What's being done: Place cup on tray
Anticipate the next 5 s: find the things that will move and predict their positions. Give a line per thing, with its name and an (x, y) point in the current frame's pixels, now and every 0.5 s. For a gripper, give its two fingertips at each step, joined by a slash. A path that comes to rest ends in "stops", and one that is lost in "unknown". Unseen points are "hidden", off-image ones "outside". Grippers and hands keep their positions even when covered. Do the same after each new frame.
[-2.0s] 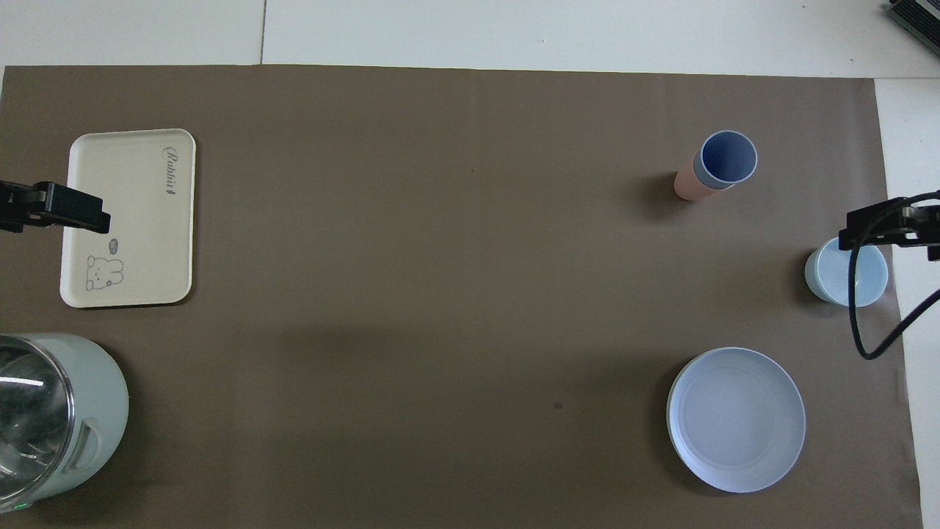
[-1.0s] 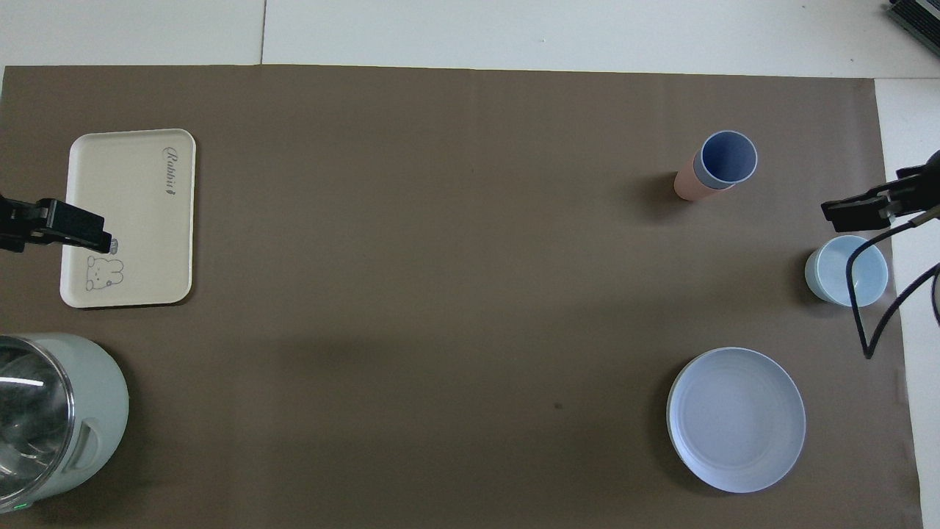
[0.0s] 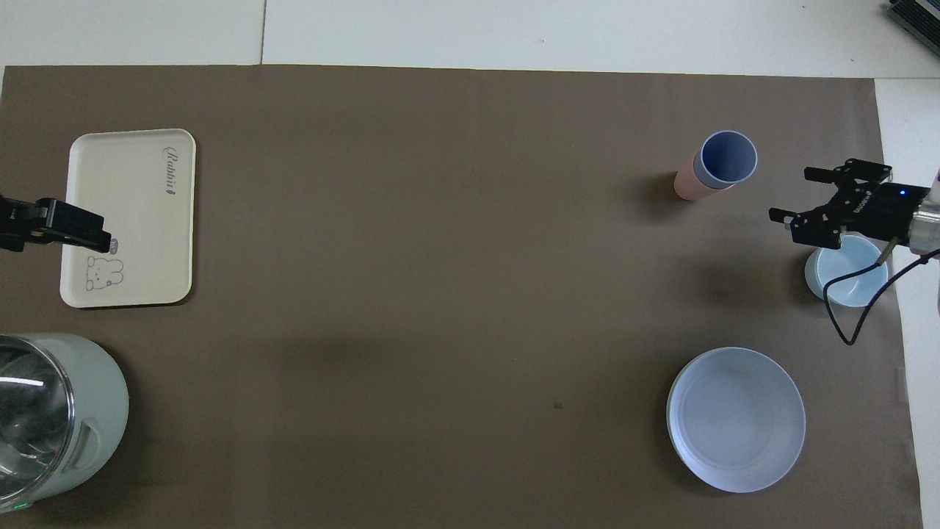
blue cup: (714, 166) (714, 166) (714, 166) (714, 166) (714, 163) (713, 163) (714, 158) (716, 140) (707, 149) (646, 186) (613, 208)
pink cup: (703, 173) (703, 173) (703, 173) (703, 173) (703, 171) (703, 170) (705, 166) (714, 150) (710, 164) (664, 205) (635, 226)
robot's left gripper: (101, 243)/(19, 243) (101, 242)/(19, 242) (98, 242)/(16, 242) (96, 242)/(14, 243) (101, 243)/(19, 242) (97, 243)/(15, 243) (99, 244)/(17, 244) (118, 242)/(36, 243) (291, 215)/(228, 233) (491, 185)/(439, 216) (550, 183)/(513, 208)
robot's right gripper: (803, 173)/(770, 211) (769, 178)/(742, 215) (743, 171)/(716, 206) (732, 160)/(703, 197) (733, 154)/(704, 190) (716, 150)/(686, 186) (713, 149)/(687, 181) (717, 125)/(688, 162) (719, 141)/(687, 184) (662, 173)/(631, 220) (637, 194)/(609, 244)

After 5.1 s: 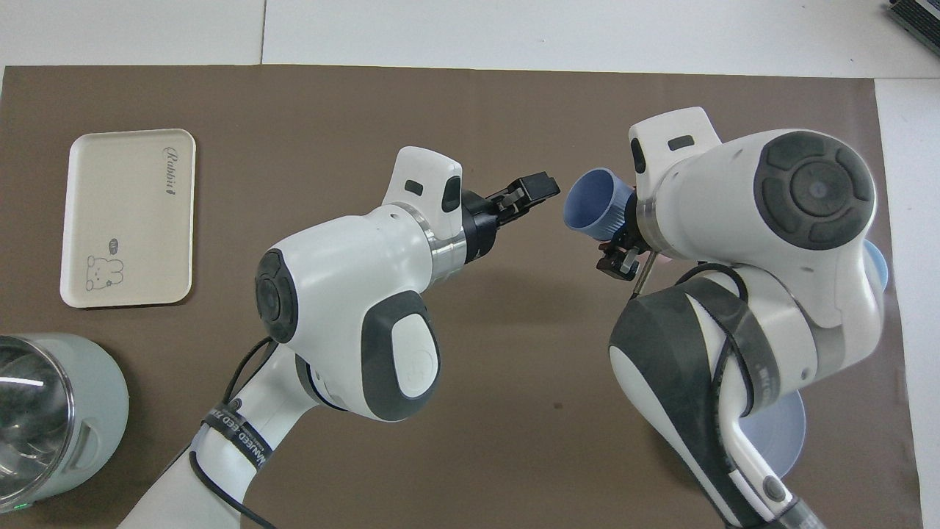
blue cup: (609, 210) (605, 216) (603, 212) (574, 189) (467, 146) (298, 125) (154, 148) (85, 184) (95, 196) stops
pink cup: (632, 228) (626, 232) (625, 231) (623, 229) (634, 216) (674, 178) (712, 144) (709, 150) (705, 175) stops
robot's left gripper: (553, 183)/(516, 208) (590, 206)/(555, 224) (577, 210)/(572, 212) (561, 192)/(556, 194) (436, 132)/(432, 135) (273, 103)/(268, 105) (116, 135)/(112, 136) (51, 174)/(46, 174) (64, 186)/(60, 186) (74, 181)/(33, 181) (58, 184)/(3, 179)
robot's right gripper: (637, 194)/(608, 245) (630, 197)/(603, 250) (632, 196)/(605, 249) (632, 191)/(605, 243) (636, 190)/(607, 242) (678, 155)/(643, 202) (728, 119)/(690, 156) (724, 134)/(689, 160) (717, 159)/(684, 186) (716, 156)/(683, 183) (728, 149)/(689, 181)

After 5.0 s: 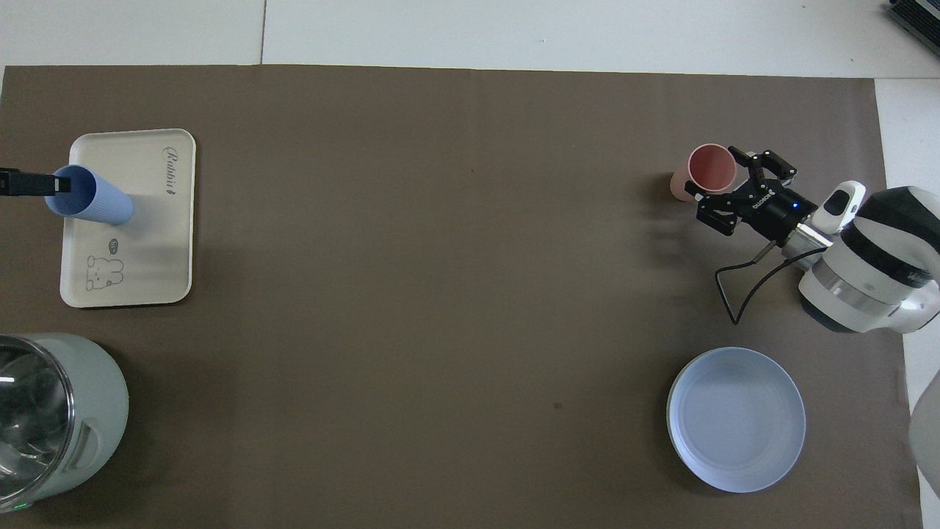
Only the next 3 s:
robot's left gripper: (60, 184)/(5, 178) (78, 201)/(10, 190) (84, 212)/(1, 198) (79, 238)/outside (85, 237)/(3, 232) (83, 237)/(1, 232) (77, 235)/outside
robot's right gripper: (727, 149)/(688, 181) (752, 138)/(706, 172) (781, 140)/(736, 185) (810, 179)/(746, 209) (888, 242)/(805, 244) (906, 241)/(822, 239) (908, 244)/(824, 242)

